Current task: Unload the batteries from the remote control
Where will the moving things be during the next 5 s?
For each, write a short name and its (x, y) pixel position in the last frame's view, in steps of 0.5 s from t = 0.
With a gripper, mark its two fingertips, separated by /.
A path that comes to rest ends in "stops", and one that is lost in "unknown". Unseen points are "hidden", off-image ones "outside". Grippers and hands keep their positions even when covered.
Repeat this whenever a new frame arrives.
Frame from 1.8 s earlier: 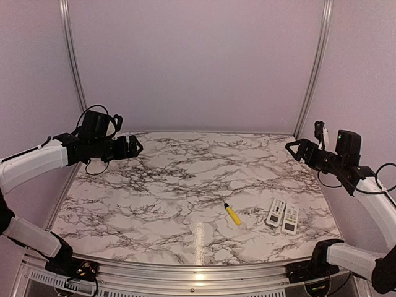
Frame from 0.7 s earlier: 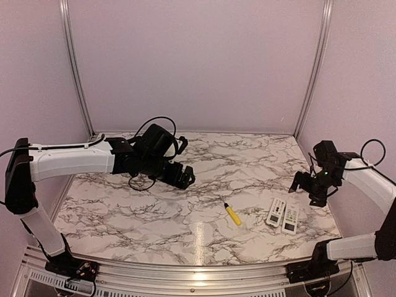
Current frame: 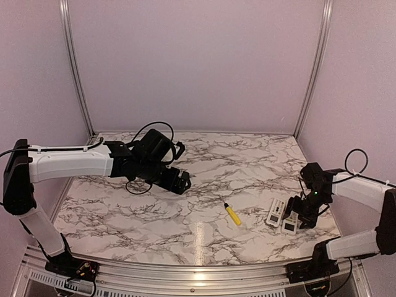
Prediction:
white remote control: (290, 219) (292, 220) (293, 220) (294, 220) (295, 216) (295, 199) (295, 171) (298, 133) (303, 110) (298, 95) (276, 95)
robot's left gripper: (168, 177)/(190, 186) (163, 181)/(185, 190) (168, 175)/(190, 183) (172, 174)/(194, 183) (173, 175)/(194, 184) (178, 172)/(199, 180) (191, 166)/(211, 171) (207, 144)/(224, 140) (230, 125)/(238, 111) (242, 110)/(244, 92) (223, 100)/(240, 100)
robot's right gripper: (283, 218)/(299, 226) (284, 220)/(299, 227) (283, 220)/(300, 227) (286, 221)/(299, 226) (287, 219)/(299, 224) (287, 201)/(298, 208) (287, 168)/(295, 179) (292, 129)/(295, 142) (301, 102)/(300, 114) (294, 90)/(293, 101) (268, 92)/(268, 105)

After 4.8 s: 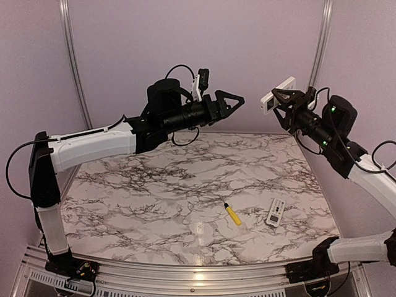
white remote control: (278, 95) (271, 96) (263, 97) (258, 98) (256, 98) (252, 100) (239, 107) (225, 122) (228, 136) (232, 146) (234, 148)
robot's left gripper: (230, 108)/(243, 101) (222, 96)/(242, 106) (229, 94)/(247, 106) (237, 98)/(248, 106) (237, 98)/(249, 107) (244, 99)/(247, 102) (223, 108)/(227, 112) (212, 119)/(214, 124) (219, 135)/(220, 141) (221, 142)/(221, 148) (222, 145)/(223, 151)
robot's right gripper: (273, 90)/(273, 104) (266, 87)/(265, 102) (258, 90)/(258, 105) (253, 92)/(253, 107) (252, 92)/(252, 107) (252, 88)/(252, 106) (263, 92)/(267, 116) (253, 98)/(255, 125) (247, 116)/(251, 141) (235, 133)/(240, 152) (236, 140)/(238, 148)

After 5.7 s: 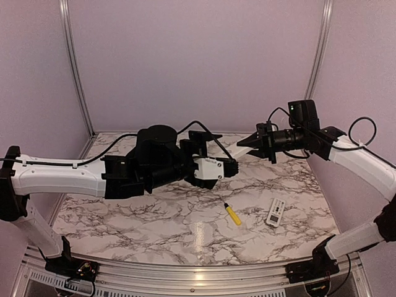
white remote control: (236, 151) (237, 130) (236, 117) (226, 112) (220, 92) (207, 96) (196, 101) (193, 102) (191, 103) (192, 107) (188, 119)
white battery cover: (251, 143) (253, 125) (252, 115) (241, 110) (238, 89) (225, 93) (215, 96) (213, 97) (212, 97) (212, 102) (208, 116)
robot's left gripper: (220, 136)/(223, 170) (194, 118)/(212, 154) (161, 111)/(189, 124) (141, 119)/(166, 112) (145, 118)/(159, 105) (165, 114)/(169, 100) (180, 110)/(181, 98) (184, 108)/(184, 100) (185, 106)/(185, 103) (186, 109)/(186, 106) (184, 120)/(185, 117)
robot's right gripper: (238, 145)/(238, 148) (240, 124)/(241, 128) (242, 117)/(242, 119) (231, 111)/(231, 114) (227, 89)/(227, 91) (210, 93)/(210, 95) (203, 96)/(203, 98) (201, 95)/(201, 98) (198, 98)/(198, 100) (197, 91)/(197, 107) (209, 96)/(215, 114)

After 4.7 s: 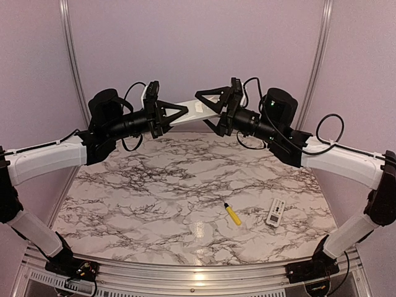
white remote control: (192, 111) (184, 127) (184, 142) (185, 150) (192, 147) (200, 144) stops
white battery cover: (213, 106) (204, 125) (203, 143) (203, 152) (211, 149) (219, 146) stops
robot's left gripper: (186, 113)/(186, 110) (179, 127)/(180, 124) (179, 141)/(182, 138) (179, 153)/(182, 151) (183, 142)/(185, 140) (193, 146)/(195, 144) (195, 140)/(197, 137) (195, 140)/(197, 137) (195, 142)/(196, 140) stops
robot's right gripper: (197, 94)/(200, 114) (224, 97)/(233, 114) (226, 114)/(242, 127) (232, 119)/(249, 131) (222, 134)/(237, 145) (217, 136)/(225, 146) (216, 141)/(222, 149) (216, 142)/(222, 148) (215, 144)/(220, 150) stops

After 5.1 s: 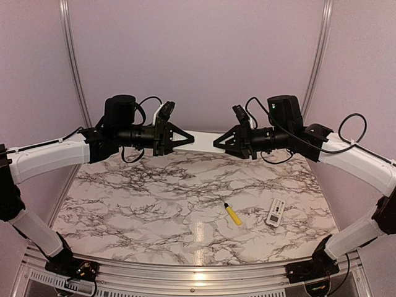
white remote control: (199, 142) (200, 140) (200, 142) (199, 140) (200, 135) (202, 136) (202, 140) (202, 143) (202, 146) (201, 149) (200, 150)
white battery cover: (219, 144) (220, 142) (220, 144) (219, 142) (221, 136) (223, 137) (223, 141) (223, 144) (222, 148) (221, 151) (220, 152)
robot's left gripper: (192, 142)/(193, 140) (193, 141)/(194, 139) (193, 143)/(194, 140) (192, 142)/(193, 140) (192, 136)/(193, 133) (194, 137)/(194, 134) (194, 141)/(194, 139) (194, 143)/(194, 141) (194, 146)/(194, 144) (193, 149)/(194, 146) (193, 150)/(194, 148)
robot's right gripper: (214, 144)/(217, 148) (212, 140)/(219, 149) (212, 139)/(219, 146) (213, 139)/(217, 143) (215, 133)/(216, 137) (212, 133)/(215, 140) (215, 134)/(223, 142) (214, 142)/(224, 148) (217, 146)/(226, 150) (218, 149)/(225, 152) (219, 151)/(223, 153)

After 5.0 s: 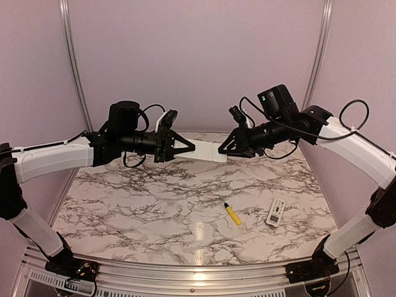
white remote control: (200, 150) (200, 152) (199, 152) (197, 153) (193, 152) (185, 156) (177, 161) (171, 165) (167, 166) (166, 168) (167, 170)
white battery cover: (220, 152) (220, 153) (217, 153) (215, 153) (214, 151) (223, 150) (232, 152) (241, 160) hidden hidden (236, 184)
robot's left gripper: (193, 150)/(194, 148) (193, 152)/(195, 149) (192, 152)/(194, 150) (192, 153)/(193, 151) (187, 152)/(189, 149) (179, 156)/(180, 154) (170, 160)/(172, 159) (164, 163)/(166, 162) (160, 164)/(163, 163) (159, 166)/(161, 165) (162, 171)/(164, 169)
robot's right gripper: (219, 151)/(223, 153) (219, 152)/(223, 153) (217, 150)/(220, 151) (215, 150)/(216, 150) (214, 147)/(215, 148) (223, 139)/(224, 139) (234, 151)/(235, 152) (244, 161)/(245, 161) (249, 170)/(250, 169) (248, 177)/(249, 176) (239, 175)/(242, 174)

